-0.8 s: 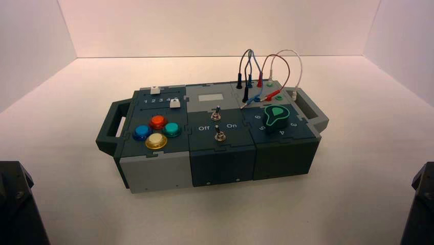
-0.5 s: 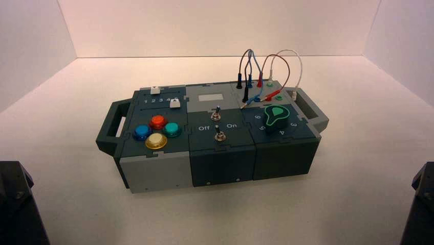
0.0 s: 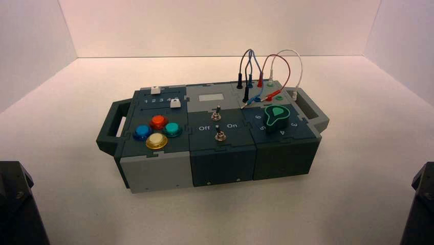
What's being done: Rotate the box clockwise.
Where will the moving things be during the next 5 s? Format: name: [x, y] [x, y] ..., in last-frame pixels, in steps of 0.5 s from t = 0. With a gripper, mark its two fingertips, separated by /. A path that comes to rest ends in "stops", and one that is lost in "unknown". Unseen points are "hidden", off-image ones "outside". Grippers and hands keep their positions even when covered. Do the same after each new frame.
gray and blue control box: [213, 134] [213, 134] [213, 134] [213, 134] [213, 134] [213, 134] [213, 134] [213, 133] [215, 127] [224, 127] [234, 127]
robot's left gripper: outside outside [106, 77]/[106, 77] [117, 118]/[117, 118] [147, 150]/[147, 150] [145, 188]/[145, 188] [147, 199]/[147, 199] [160, 196]/[160, 196] [154, 171]/[154, 171] [146, 145]/[146, 145] [153, 130]/[153, 130]
robot's right gripper: outside outside [275, 7]/[276, 7] [243, 34]/[243, 33] [238, 42]/[239, 42] [233, 47]/[234, 47] [238, 72]/[238, 72] [251, 90]/[252, 90] [258, 87]/[258, 87] [268, 94]/[269, 94] [287, 105]/[288, 105]

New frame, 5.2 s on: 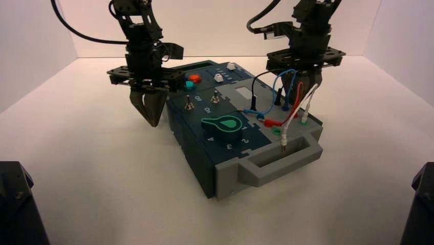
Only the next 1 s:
robot's left gripper: [158, 125]/[158, 125] [166, 109]/[167, 109] [167, 98]/[168, 98]

